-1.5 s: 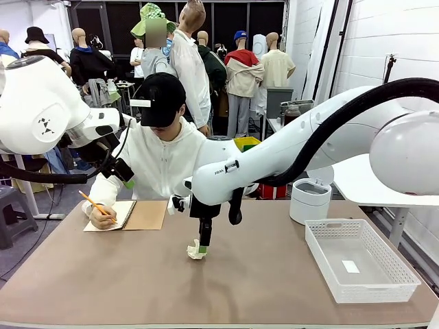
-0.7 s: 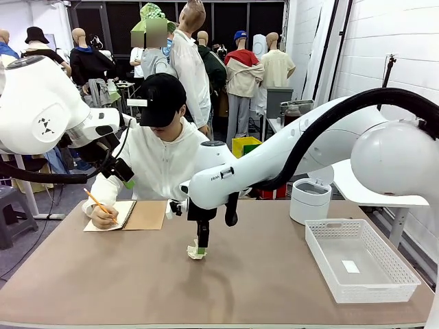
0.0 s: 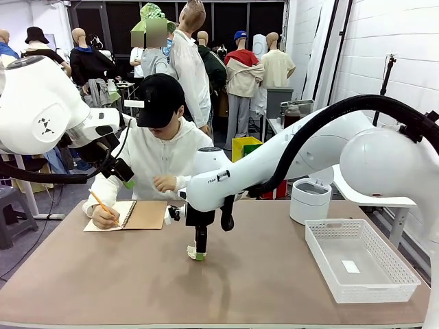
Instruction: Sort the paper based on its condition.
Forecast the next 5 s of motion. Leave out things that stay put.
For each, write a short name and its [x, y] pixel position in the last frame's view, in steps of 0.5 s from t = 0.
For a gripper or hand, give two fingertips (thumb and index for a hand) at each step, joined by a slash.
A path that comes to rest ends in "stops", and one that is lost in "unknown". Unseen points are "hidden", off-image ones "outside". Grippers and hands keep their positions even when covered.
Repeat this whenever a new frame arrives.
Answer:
crumpled paper ball: [196, 252] [199, 247] [202, 242] [223, 214] [247, 195] [259, 190] [268, 184] [294, 172] [308, 171] [311, 177] [312, 181]
hand on the left: [115, 219]/[117, 223] [113, 219]/[115, 224] [112, 219]/[113, 225] [112, 219]/[113, 225] [112, 218]/[112, 225] [111, 218]/[111, 225] stops
hand on the right: [157, 178]/[154, 183] [143, 191]/[138, 199] [129, 204]/[123, 214] [123, 209]/[117, 221] stops
robot's right gripper: [198, 243]/[198, 259] [198, 247]/[197, 257] [200, 248]/[199, 253] [225, 213]/[224, 217] [263, 188]/[260, 193] [263, 188]/[260, 193] [273, 182]/[270, 186] [299, 168]/[296, 174] [313, 169]/[310, 174] [313, 175]/[311, 180] [315, 179]/[312, 185]

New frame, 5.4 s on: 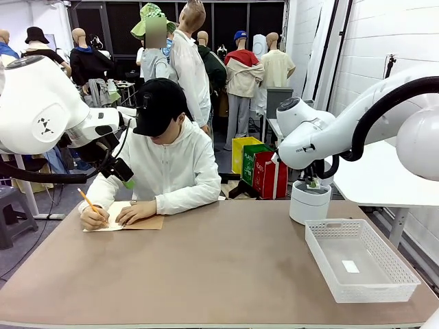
orange pencil: [94, 207] [95, 208] [95, 208] [89, 207] [90, 206] [91, 207] [90, 206] [89, 206] [86, 206] stops
hand on the left: [104, 218]/[106, 224] [105, 219]/[106, 225] [105, 218]/[106, 224] [99, 218]/[99, 224] [99, 218]/[100, 224] [101, 219]/[101, 224] [99, 218]/[99, 224] [97, 217]/[97, 224] [95, 218]/[95, 225] stops
robot's right gripper: [316, 181]/[313, 187] [315, 180]/[312, 186] [317, 176]/[310, 190] [316, 174]/[307, 191] [315, 173]/[306, 190] [315, 173]/[306, 190] [315, 173]/[305, 190] [298, 167]/[288, 183] [273, 170]/[264, 186] [264, 170]/[257, 187] [269, 164]/[260, 180]

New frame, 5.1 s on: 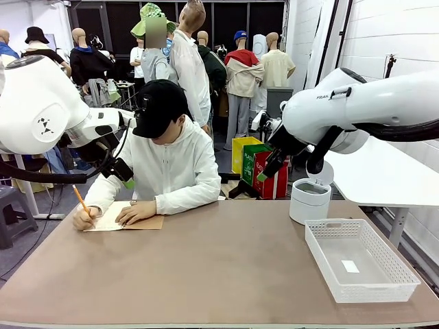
orange pencil: [84, 206] [80, 206] [80, 206] [80, 206] [78, 206] [78, 206] [80, 205] [99, 199] [140, 198] [166, 207] [178, 217]
hand on the left: [91, 219]/[91, 225] [88, 219]/[88, 225] [88, 218]/[87, 225] [88, 218]/[87, 225] [86, 219]/[86, 225] [86, 219]/[85, 225] [85, 216]/[82, 222] [91, 199]/[85, 204] [114, 192]/[108, 199] [109, 202]/[109, 210] [97, 215]/[104, 223]
hand on the right: [123, 209]/[116, 221] [123, 209]/[116, 221] [123, 209]/[116, 221] [123, 209]/[116, 221] [123, 209]/[116, 221] [123, 209]/[116, 221] [124, 208]/[116, 221] [128, 202]/[119, 215] [146, 195]/[144, 201] [165, 200]/[163, 205] [168, 206]/[163, 213]

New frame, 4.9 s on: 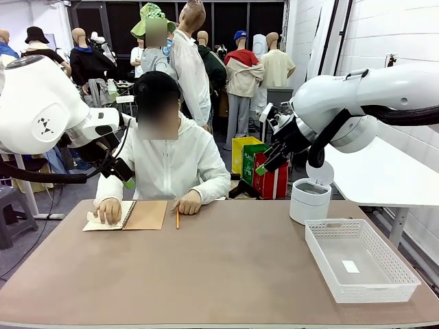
flat sheet of notebook paper: [110, 214] [112, 212] [114, 208] [124, 198] [133, 189] [138, 185] [137, 184] [137, 185] [139, 186] [144, 183] [155, 177]
hand on the left: [96, 216]/[103, 223] [102, 214]/[106, 224] [106, 206]/[110, 215] [124, 194]/[128, 203] [141, 182]/[145, 191] [145, 175]/[148, 184] [140, 172]/[142, 178] [127, 175]/[127, 182] [125, 181]/[126, 189] [133, 181]/[136, 191] [133, 167]/[139, 184]
hand on the right: [177, 204]/[172, 210] [133, 211]/[125, 223] [134, 211]/[127, 224] [134, 211]/[127, 224] [134, 212]/[127, 225] [136, 206]/[129, 219] [138, 193]/[134, 204] [150, 184]/[145, 190] [153, 188]/[148, 191] [158, 186]/[152, 190] [171, 184]/[166, 188]

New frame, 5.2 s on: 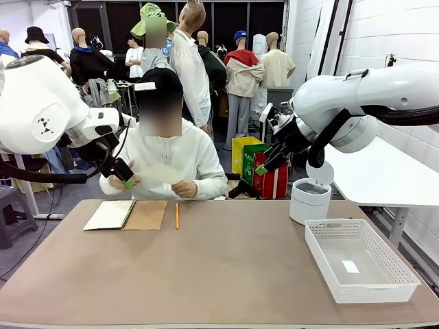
flat sheet of notebook paper: [160, 174] [200, 183] [202, 189] [204, 194] [209, 191] [215, 189] [220, 188] [223, 190] [224, 191] stops
hand on the left: [133, 162]/[140, 181] [104, 213]/[108, 223] [107, 215]/[109, 224] [110, 217]/[110, 225] [111, 218]/[110, 226] stops
hand on the right: [176, 183]/[172, 187] [206, 186]/[200, 191] [210, 190]/[203, 195] [213, 194]/[206, 199] [216, 192]/[209, 197] [218, 190]/[212, 195] [220, 189]/[213, 194] [221, 190]/[214, 195] [221, 191]/[214, 196] stops
robot's right gripper: [266, 158]/[258, 173] [266, 158]/[258, 173] [266, 158]/[258, 173] [267, 166]/[253, 168] [271, 176]/[257, 174] [271, 174]/[256, 170] [266, 176]/[252, 156] [262, 193]/[252, 169] [261, 202]/[252, 177] [259, 204]/[250, 178] [250, 205]/[242, 179]

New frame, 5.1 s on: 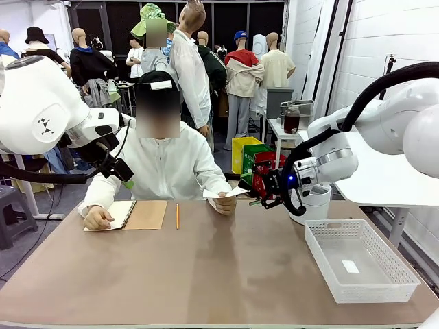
orange pencil: [178, 217] [178, 217] [178, 217] [178, 217] [178, 217] [178, 217] [176, 212] [170, 200] [142, 193] [111, 204] [102, 206]
flat sheet of notebook paper: [226, 193] [226, 193] [226, 193] [226, 194] [247, 199] [282, 208] [312, 216] [334, 221] [338, 235] [338, 247] [339, 256]
hand on the left: [113, 219]/[110, 227] [113, 219]/[110, 227] [113, 219]/[110, 227] [114, 219]/[110, 227] [113, 219]/[110, 226] [115, 215]/[109, 225] [98, 209]/[88, 219] [80, 200]/[67, 208] [81, 190]/[71, 201] [101, 203]/[95, 209] [110, 212]/[109, 217]
hand on the right: [222, 193]/[215, 199] [222, 193]/[215, 199] [222, 193]/[215, 199] [222, 191]/[215, 200] [214, 198]/[205, 203] [191, 205]/[184, 211] [177, 203]/[175, 212] [169, 193]/[169, 202] [144, 188]/[140, 197] [127, 197]/[124, 206] [127, 206]/[121, 216]
robot's right gripper: [249, 204]/[241, 179] [244, 203]/[238, 182] [240, 197]/[238, 189] [238, 193]/[238, 193] [251, 190]/[251, 190] [289, 197]/[289, 197] [318, 208]/[318, 208] [340, 209]/[340, 209] [345, 224]/[344, 224] [342, 235]/[341, 235] [345, 249]/[344, 249]

